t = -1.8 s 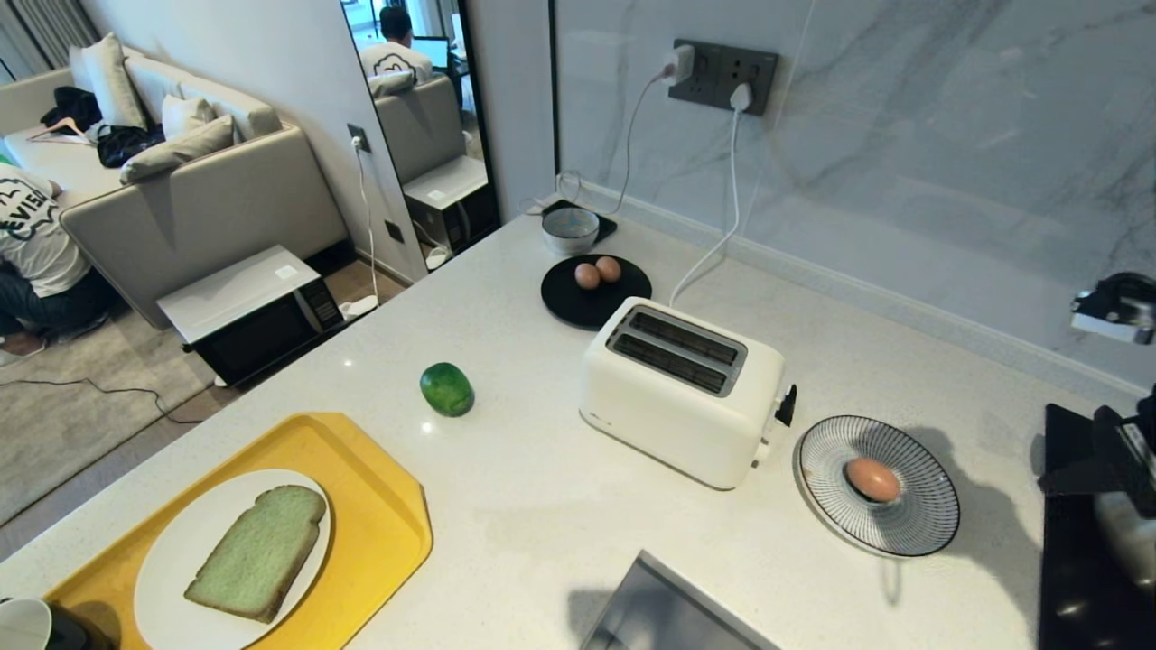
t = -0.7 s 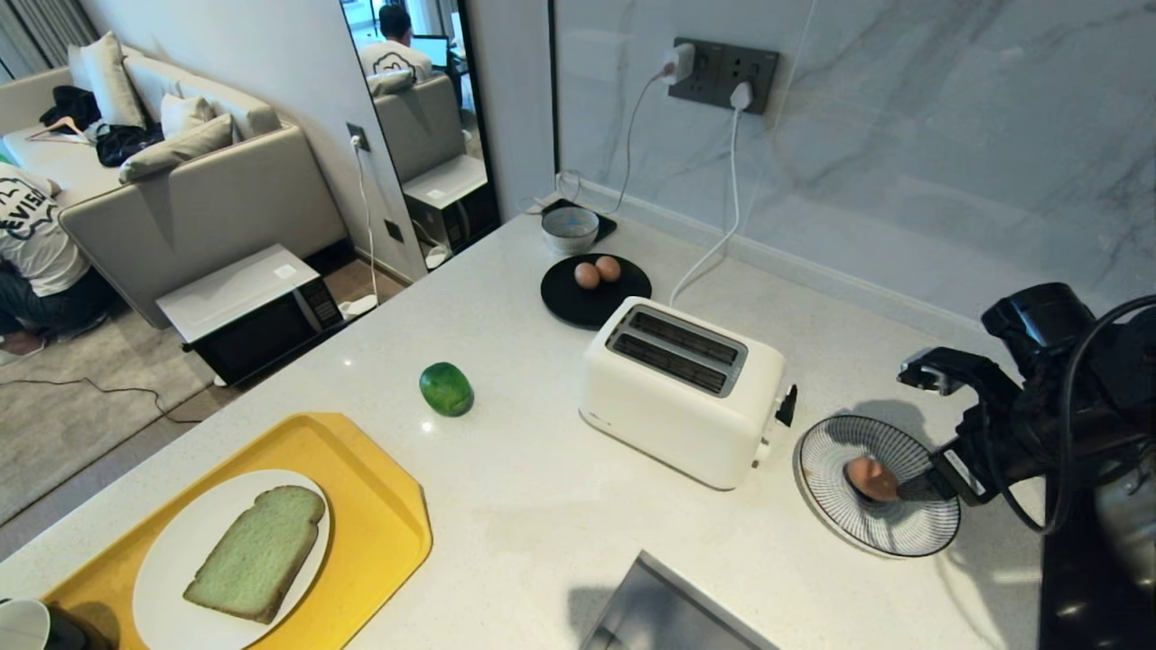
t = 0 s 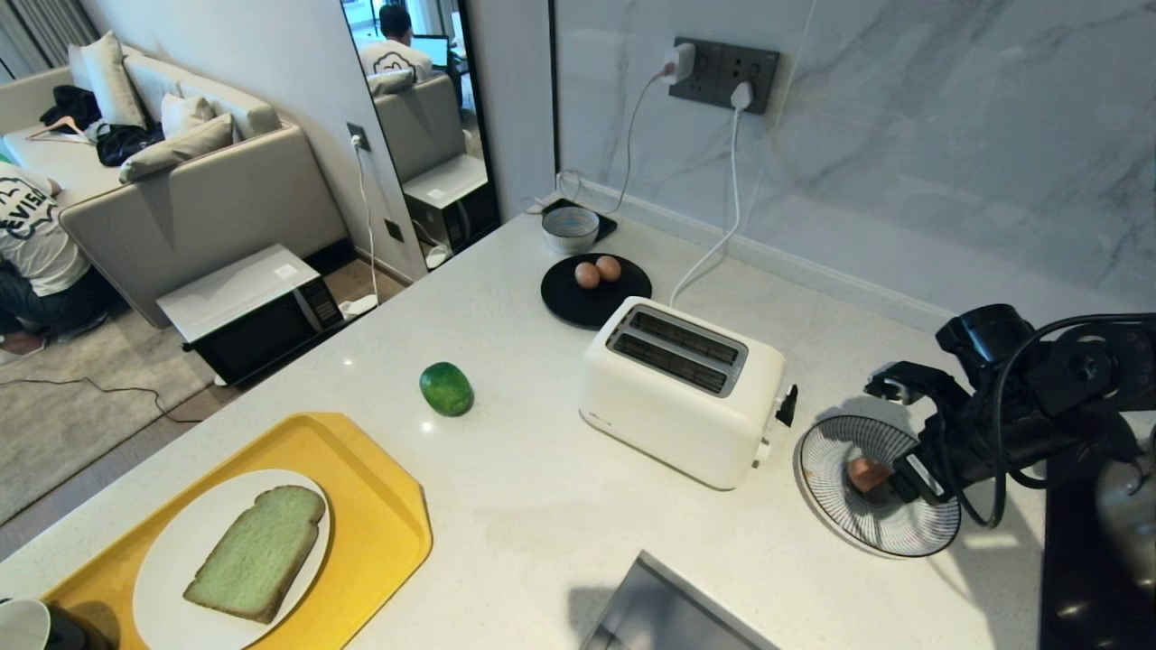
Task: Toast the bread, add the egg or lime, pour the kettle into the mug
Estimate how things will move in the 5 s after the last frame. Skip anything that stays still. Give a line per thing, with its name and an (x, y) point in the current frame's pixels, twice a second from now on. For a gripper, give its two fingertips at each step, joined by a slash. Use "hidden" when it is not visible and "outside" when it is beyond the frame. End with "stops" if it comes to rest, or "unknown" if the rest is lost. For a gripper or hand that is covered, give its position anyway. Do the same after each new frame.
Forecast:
brown egg: (872, 478) (872, 478) (871, 478) (868, 478) (867, 478) (866, 478) (868, 475) (880, 462) (901, 443) (1016, 393) (1136, 368)
robot's right gripper: (877, 500)/(934, 461) (866, 493)/(924, 455) (851, 498)/(907, 458) (849, 501)/(904, 460) (849, 502)/(905, 461) (848, 501)/(903, 460) (860, 495)/(890, 472) (865, 492)/(888, 475) (889, 463)/(915, 447) (994, 401)/(1033, 384) (1130, 398)/outside

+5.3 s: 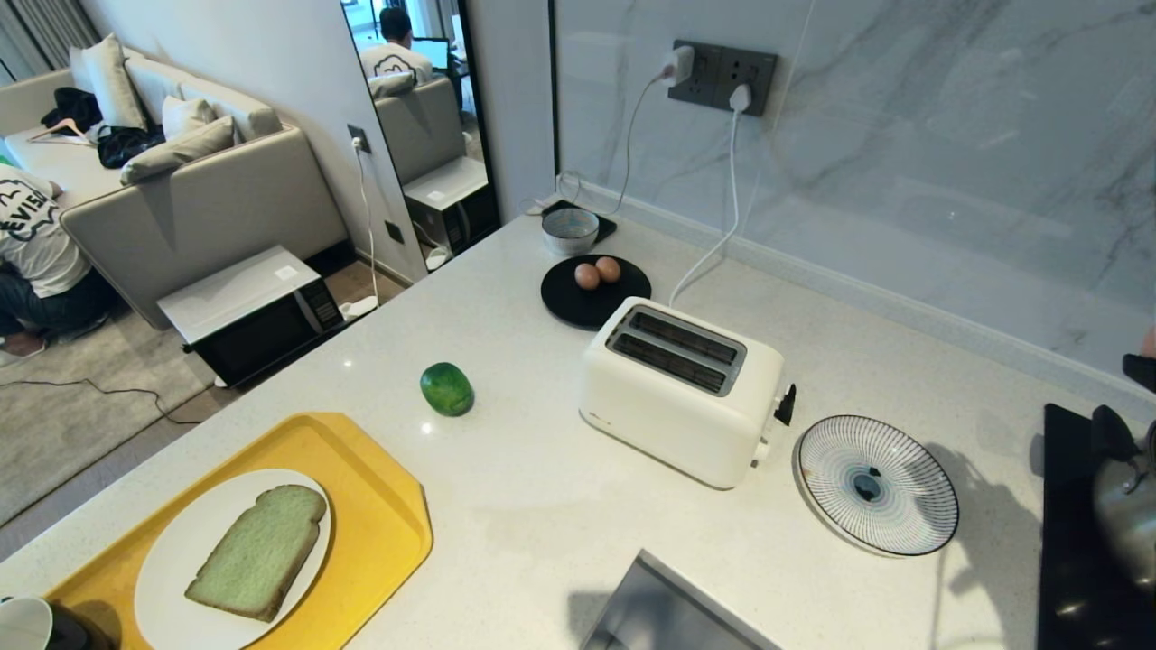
brown egg: (1154, 347) hidden hidden hidden hidden hidden hidden hidden (1154, 435) (1154, 447) (1154, 430)
robot's right gripper: (1141, 366)/outside outside outside outside outside outside outside outside outside outside outside

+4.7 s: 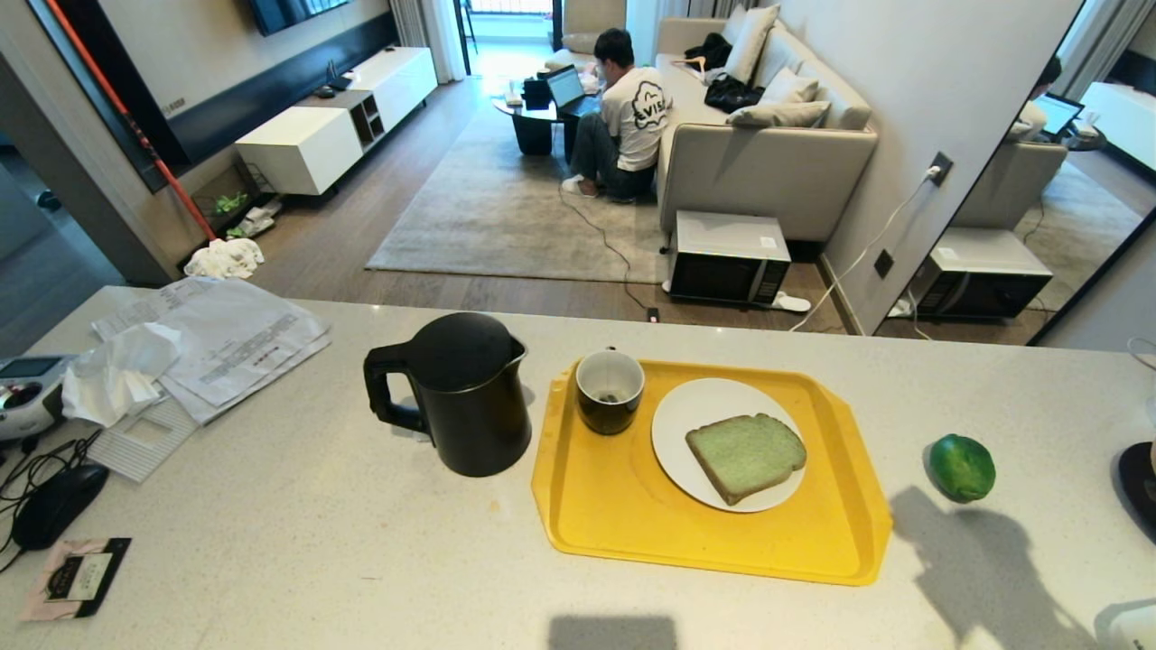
brown egg: (1154, 455) (1149, 427) (1125, 467) (1103, 448) (954, 399) (888, 391) (856, 402) (837, 415) (791, 434) (765, 426) (738, 417)
robot's right gripper: outside (1143, 444)/outside (1100, 514)/(1138, 484) (1078, 469)/(1115, 442) (936, 429)/(960, 399) (877, 417)/(897, 387) (855, 428)/(874, 399) (842, 438)/(860, 409) (789, 458)/(802, 427) (730, 444)/(744, 414) (709, 415)/(724, 388)

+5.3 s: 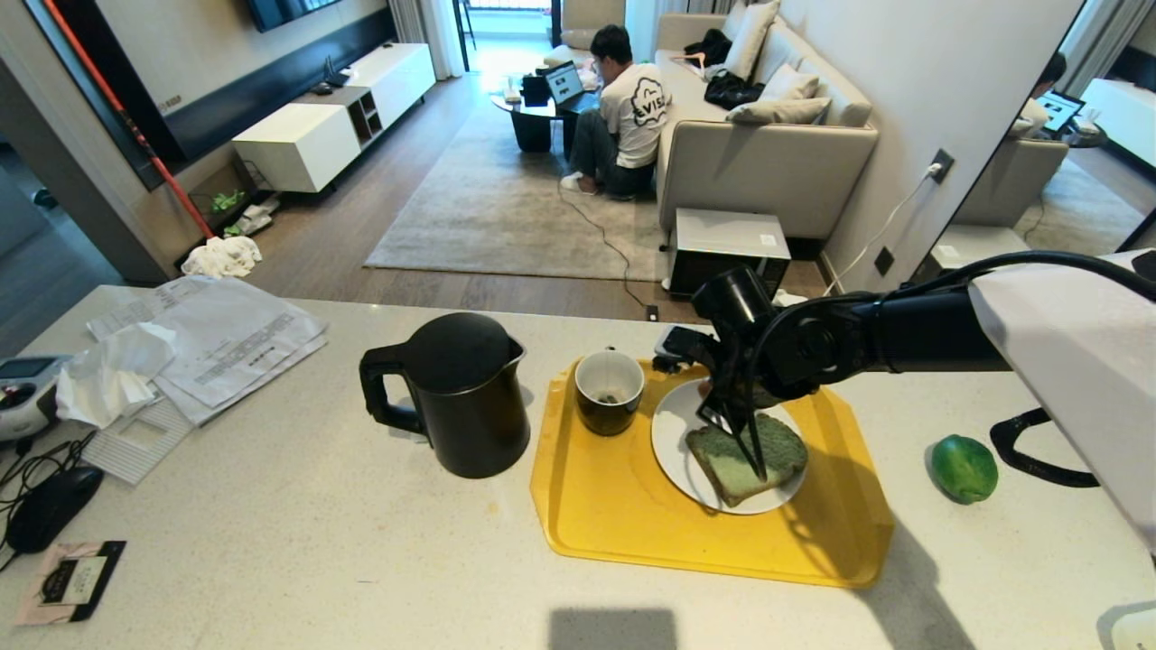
robot's right gripper: (717, 409)/(733, 383) (715, 406)/(731, 382) (717, 412)/(733, 389) (717, 426)/(742, 386) (724, 422)/(759, 368) (757, 393)/(806, 329) (886, 340)/(921, 310) (1119, 343)/(1121, 342) outside outside outside

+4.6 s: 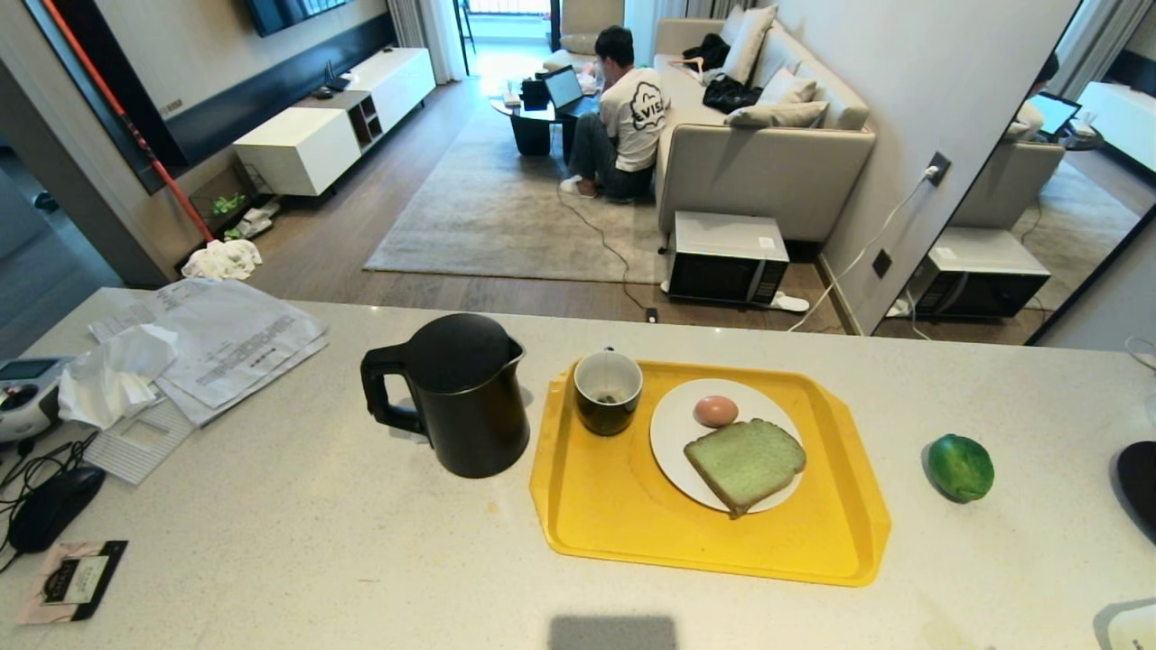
brown egg: (717, 412) (717, 412) (717, 412) (717, 412) (717, 410) (719, 406) (719, 403) (720, 404) (730, 411) (760, 422) (757, 421)

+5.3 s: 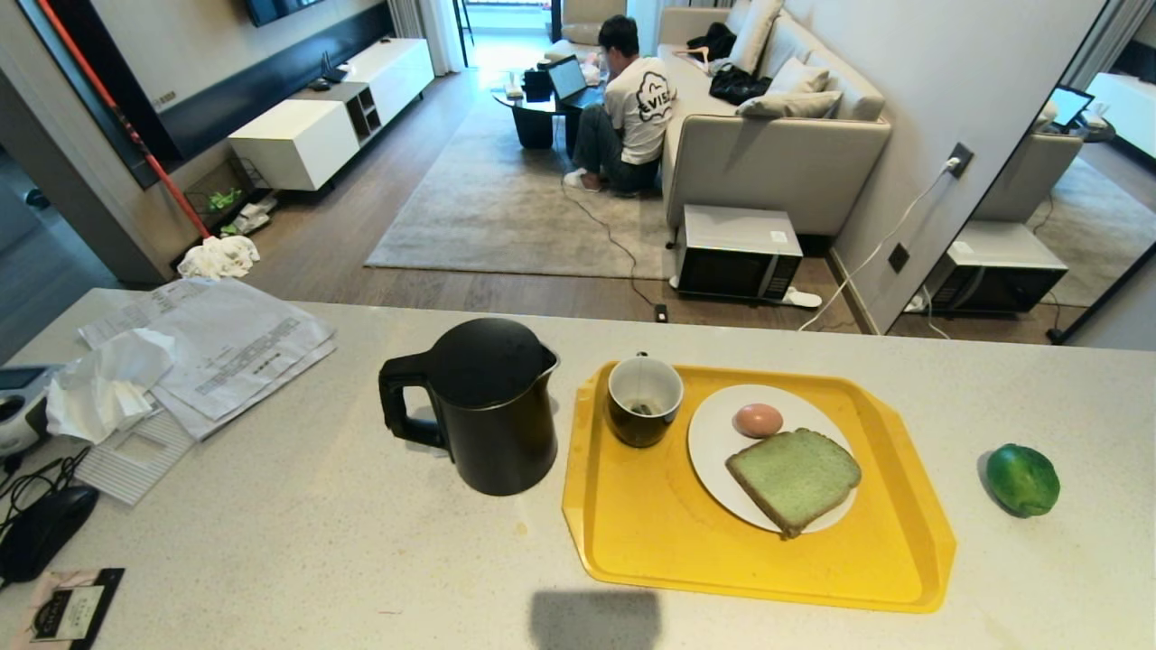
brown egg: (757, 421) (757, 421) (757, 421) (757, 420) (755, 414) (754, 409) (754, 405) (755, 406) (746, 394) (725, 376) (730, 385)

